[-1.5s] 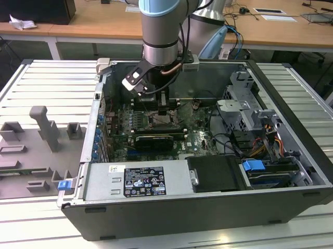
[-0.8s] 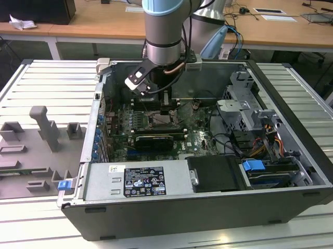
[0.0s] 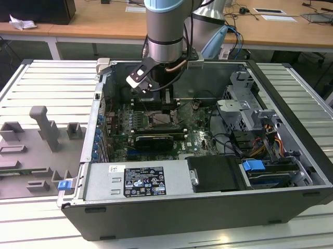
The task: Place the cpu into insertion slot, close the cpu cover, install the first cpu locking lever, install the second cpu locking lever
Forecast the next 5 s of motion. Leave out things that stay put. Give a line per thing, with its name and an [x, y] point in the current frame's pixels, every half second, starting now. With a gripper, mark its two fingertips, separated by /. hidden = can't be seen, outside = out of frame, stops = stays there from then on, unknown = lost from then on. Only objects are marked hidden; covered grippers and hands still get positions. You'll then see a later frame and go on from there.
gripper: [166, 114]/[166, 114] [166, 112]/[166, 112] [167, 112]/[167, 112] [169, 112]/[169, 111] [170, 109]/[169, 109] [174, 109]/[174, 109] [177, 109]/[176, 109] stops

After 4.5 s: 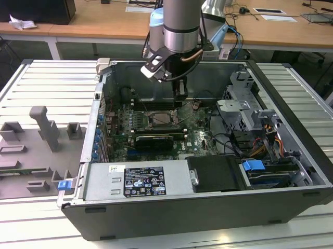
gripper: [178, 108]/[178, 108] [178, 108]/[178, 107] [178, 107]/[178, 107] [179, 106]/[179, 106] [183, 106]/[183, 106] [184, 106]/[184, 106] [187, 106]/[187, 105] [188, 106]/[188, 105] [189, 105]/[189, 105] [191, 105]/[191, 105] [193, 105]/[193, 105]

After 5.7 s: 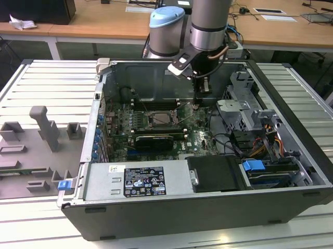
metal CPU socket cover: [183, 113] [183, 113] [183, 113] [183, 113] [183, 113] [183, 112] [182, 112] [181, 111] [180, 110] [175, 113] [170, 115]
metal CPU locking lever: [143, 104] [143, 104] [143, 104] [143, 104] [143, 104] [143, 104] [143, 104] [143, 104] [143, 104] [147, 105] [151, 106]
gripper: [197, 105]/[197, 105] [199, 105]/[199, 105] [200, 105]/[200, 105] [200, 105]/[200, 105] [200, 105]/[200, 105] [201, 108]/[201, 108] [201, 109]/[201, 109] [198, 110]/[198, 110] [190, 110]/[190, 110] [179, 111]/[179, 111] [175, 112]/[175, 111]

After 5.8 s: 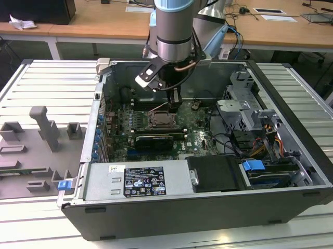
gripper: [172, 114]/[172, 114] [168, 115]/[168, 115] [164, 115]/[164, 115] [163, 115]/[163, 115] [163, 113]/[163, 113] [163, 110]/[163, 110] stops

